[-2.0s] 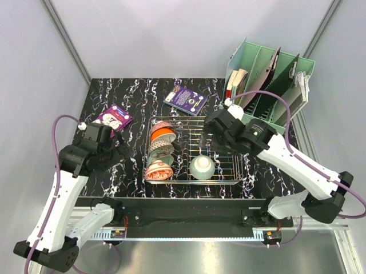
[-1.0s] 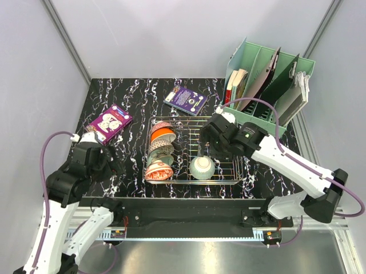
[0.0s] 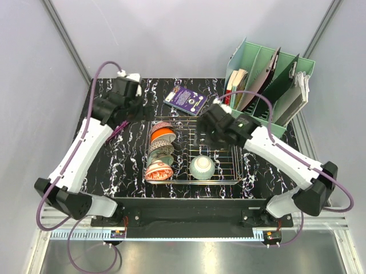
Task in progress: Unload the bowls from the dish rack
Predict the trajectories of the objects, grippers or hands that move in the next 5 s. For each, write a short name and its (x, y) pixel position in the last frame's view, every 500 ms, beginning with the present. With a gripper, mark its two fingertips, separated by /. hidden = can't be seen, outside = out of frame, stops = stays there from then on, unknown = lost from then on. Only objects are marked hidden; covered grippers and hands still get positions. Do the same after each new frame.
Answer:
robot's left gripper: (131, 117)/(153, 116) (154, 147)/(174, 156) (141, 162)/(161, 172) (143, 163)/(161, 175) (144, 163)/(159, 173) (144, 160)/(161, 169) (145, 137)/(166, 145) (149, 114)/(168, 120) (152, 117)/(170, 124) (148, 122)/(165, 128) (152, 121)/(168, 127)
robot's right gripper: (195, 144)/(216, 149) (219, 123)/(238, 131) (219, 127)/(238, 135) (219, 131)/(238, 139) (220, 130)/(238, 138) (221, 133)/(239, 142) (220, 134)/(238, 142) (217, 132)/(236, 139) stops

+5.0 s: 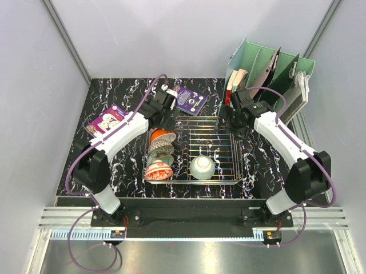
robot's left gripper: (152, 121)/(168, 127) (157, 122)/(168, 126) (156, 121)/(164, 124) (155, 121)/(163, 124) (156, 123)/(162, 125) (149, 123)/(156, 126) (151, 122)/(157, 124) (153, 122)/(157, 124) (153, 125)/(153, 125) (152, 126)/(152, 126) (152, 131)/(152, 131)
robot's right gripper: (215, 132)/(233, 139) (215, 133)/(234, 141) (216, 134)/(234, 141) (224, 145)/(226, 146) (227, 150)/(227, 150) (227, 152)/(227, 152) (228, 155)/(228, 155) (228, 159)/(228, 159) stops

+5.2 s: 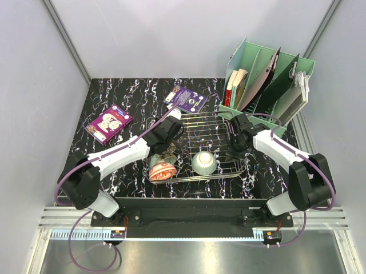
pink bowl with floral interior: hidden hidden hidden hidden (165, 114) (163, 111) (158, 110) hidden (133, 140) (133, 151) (133, 150)
robot's left gripper: (153, 130)/(153, 130) (153, 129)/(153, 129) (157, 122)/(157, 122) (159, 120)/(159, 120) (158, 113)/(158, 113) (156, 109)/(156, 109) (145, 109)/(145, 109) (127, 119)/(127, 119) (118, 143)/(118, 143) (122, 155)/(122, 155) (121, 154)/(121, 154)
robot's right gripper: (226, 161)/(226, 161) (226, 162)/(226, 162) (226, 162)/(226, 162) (225, 159)/(225, 159) (225, 158)/(225, 158) (225, 157)/(225, 157) (223, 154)/(223, 154) (222, 153)/(222, 153) (221, 150)/(221, 150) stops

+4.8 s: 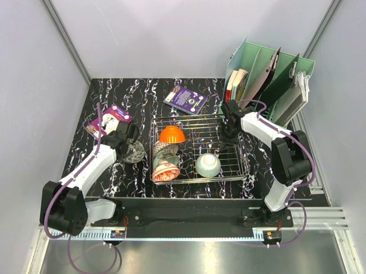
pink bowl with floral interior: (133, 152) (132, 149) (131, 149) (131, 149) (135, 144) (140, 134) (138, 131) (136, 130) (136, 130) hidden hidden
robot's left gripper: (121, 155)/(121, 155) (120, 154)/(120, 154) (115, 158)/(125, 153) (117, 160)/(126, 156) (121, 155)/(129, 152) (128, 140)/(134, 137) (124, 137)/(128, 135) (118, 139)/(129, 135) (117, 119)/(130, 116) (147, 125)/(162, 133) (173, 135)/(183, 148)
robot's right gripper: (221, 150)/(221, 150) (221, 149)/(221, 149) (220, 147)/(222, 148) (220, 146)/(221, 147) (219, 147)/(221, 147) (219, 143)/(220, 144) (218, 144)/(220, 144) (218, 143)/(219, 144) (214, 141)/(218, 143) (211, 144)/(222, 148) (210, 142)/(221, 147)

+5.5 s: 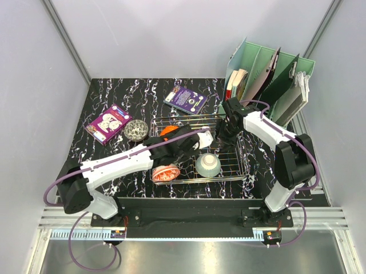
orange bowl with white interior: (172, 135) (172, 134) (170, 134) (167, 134) hidden hidden hidden hidden hidden (164, 117) hidden
robot's left gripper: (176, 135)/(183, 149) (175, 133)/(182, 147) (169, 127)/(176, 139) (169, 128)/(173, 134) (162, 124)/(169, 132) (161, 127)/(165, 132) (156, 127)/(156, 127) (156, 123)/(156, 123) (156, 115)/(156, 115) (154, 112)/(154, 112) (133, 108)/(133, 108)

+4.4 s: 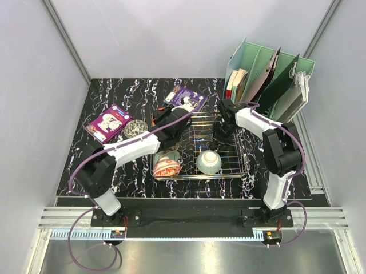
orange bowl with white interior: (164, 117) hidden (134, 119) (136, 122) (136, 126) (136, 129) (136, 129) (136, 130) (136, 130) hidden (136, 130)
robot's left gripper: (155, 113)/(155, 113) (137, 106)/(137, 106) (116, 118)/(116, 118) (123, 126)/(124, 126) (125, 129)/(126, 129) (125, 133)/(126, 133) (123, 136)/(127, 134) (123, 136)/(126, 135) (113, 134)/(125, 130) (136, 114)/(149, 116) (153, 130)/(166, 138)

